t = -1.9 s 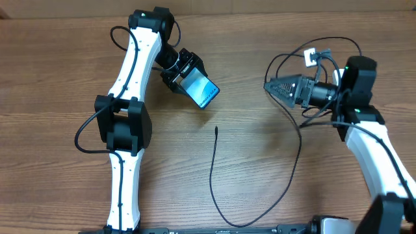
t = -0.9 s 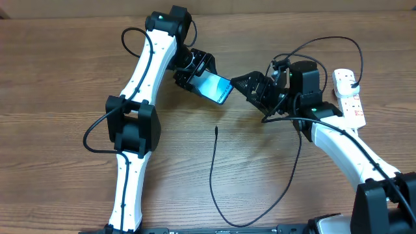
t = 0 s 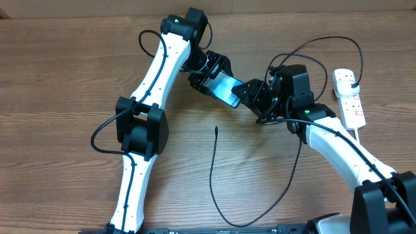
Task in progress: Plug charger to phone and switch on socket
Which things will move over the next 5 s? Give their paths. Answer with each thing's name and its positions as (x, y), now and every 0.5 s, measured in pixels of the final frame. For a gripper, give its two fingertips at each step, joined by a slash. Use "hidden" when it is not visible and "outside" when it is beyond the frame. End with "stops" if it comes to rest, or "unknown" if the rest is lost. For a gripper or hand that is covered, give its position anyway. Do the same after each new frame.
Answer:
blue-screen smartphone: (224, 88) (233, 90) (238, 90) (239, 90) (240, 89) (241, 89) (241, 84) (242, 76) (242, 69) (239, 52) (236, 44)
robot's left gripper: (219, 95)/(231, 76) (230, 98)/(243, 79) (234, 98)/(247, 79) (235, 97)/(249, 78) (236, 97)/(249, 78) (236, 96)/(249, 76) (235, 96)/(248, 76) (223, 93)/(240, 67) (195, 59)/(206, 31) (199, 39)/(214, 8) (218, 48)/(239, 20)
robot's right gripper: (234, 91)/(243, 100) (236, 93)/(245, 100) (240, 93)/(248, 99) (244, 92)/(247, 95) (244, 92)/(246, 94) (245, 92)/(246, 93) (246, 93)/(246, 93) (245, 92)/(245, 92) (248, 84)/(248, 84) (244, 53)/(244, 53) (241, 48)/(241, 48)

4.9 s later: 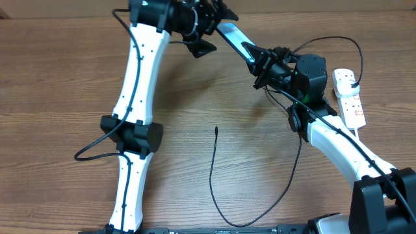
robot's left gripper: (216, 47)/(236, 18) (218, 49)/(241, 22) (225, 45)/(238, 27) (226, 46)/(238, 25) (225, 46)/(239, 23) (227, 42)/(240, 19) (232, 40)/(244, 19) (233, 39)/(243, 21) (234, 36)/(242, 22) (235, 34)/(247, 15) (237, 34)/(257, 3)

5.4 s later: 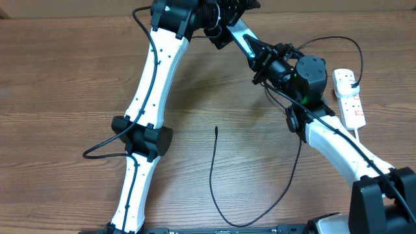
blue-screen smartphone: (243, 36) (246, 32) (248, 30) (249, 30) (249, 30) (249, 31) (249, 31) (249, 31) (247, 30) (234, 27) (220, 25)
robot's left gripper: (237, 34)/(257, 4) (235, 29)/(254, 0) (238, 27)/outside (240, 30)/(258, 1) (244, 24)/(256, 7) (247, 21)/(254, 10) (248, 19)/(252, 12) (249, 17)/(250, 15) (249, 17)/(250, 16) (249, 19)/(250, 18) (230, 10)/(230, 10)
robot's right gripper: (244, 40)/(244, 40) (247, 37)/(247, 37) (249, 35)/(249, 35) (251, 34)/(251, 34) (251, 34)/(251, 34) (251, 34)/(251, 35) (250, 35)/(250, 35) (250, 35)/(250, 35) (251, 34)/(249, 37) (258, 24)/(243, 46) (258, 21)/(239, 51)

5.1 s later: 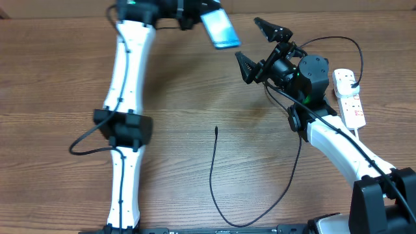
blue-screen smartphone: (218, 24) (174, 44) (164, 50) (163, 49) (163, 48) (163, 47) (163, 46) stops
robot's left gripper: (217, 7)/(217, 6) (172, 28)/(172, 28) (172, 33)/(172, 32) (172, 32)/(172, 31) (172, 31)/(172, 31) (172, 29)/(172, 29) (172, 28)/(172, 28) (172, 28)/(172, 28) (171, 27)/(172, 27) stops
robot's right gripper: (256, 23)/(238, 53) (233, 85)/(241, 111) (229, 121)/(250, 133) (211, 122)/(239, 126) (213, 135)/(237, 136) (208, 132)/(232, 133) (208, 134)/(227, 134) (214, 135)/(223, 135) (215, 135)/(223, 135) (213, 137)/(220, 137) (215, 137)/(217, 137)

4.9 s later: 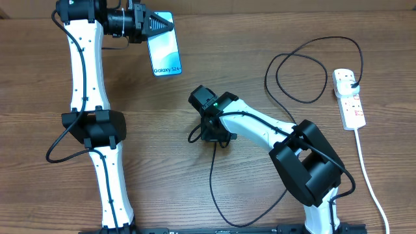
blue-screen smartphone: (163, 44) (160, 38) (156, 33) (154, 25) (160, 15) (172, 12) (174, 12) (173, 10) (175, 10) stops
black charger cable plug: hidden hidden hidden (187, 71) (183, 57) (184, 51) (186, 48) stops
robot's left gripper: (171, 26)/(171, 26) (170, 22)/(170, 22) (159, 15)/(159, 15) (159, 7)/(159, 6) outside outside outside outside outside stops
robot's right gripper: (215, 137)/(218, 137) (208, 138)/(209, 138) (181, 111)/(181, 111) (186, 77)/(186, 77) (183, 64)/(183, 64) (183, 59)/(183, 59) (187, 56)/(187, 56) stops

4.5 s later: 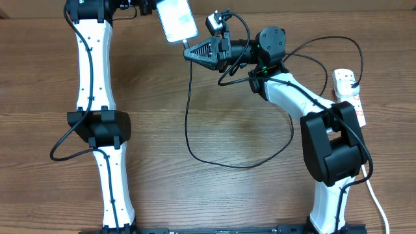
blue-screen smartphone: (175, 10) (176, 12) (178, 13) (177, 15) (178, 16) (175, 17) (167, 17) (166, 21) (174, 36) (186, 58) (198, 80)
black charger cable plug: (187, 45) (187, 46) (187, 48) (185, 50) (186, 51) (183, 53) (175, 52) (174, 54) (181, 67) (191, 85) (200, 104)
robot's left gripper: outside outside outside outside outside outside outside outside (189, 27)/(189, 27) (207, 54)/(208, 54) (207, 73)/(208, 73)
robot's right gripper: (186, 54)/(186, 54) (186, 54)/(186, 54) (186, 56)/(186, 56) (185, 57)/(185, 58) (185, 57)/(185, 57) (191, 42)/(189, 56) (201, 42)/(201, 58) (208, 74)/(219, 94) (233, 86)/(253, 102) (241, 89)/(263, 103) (241, 89)/(263, 104)

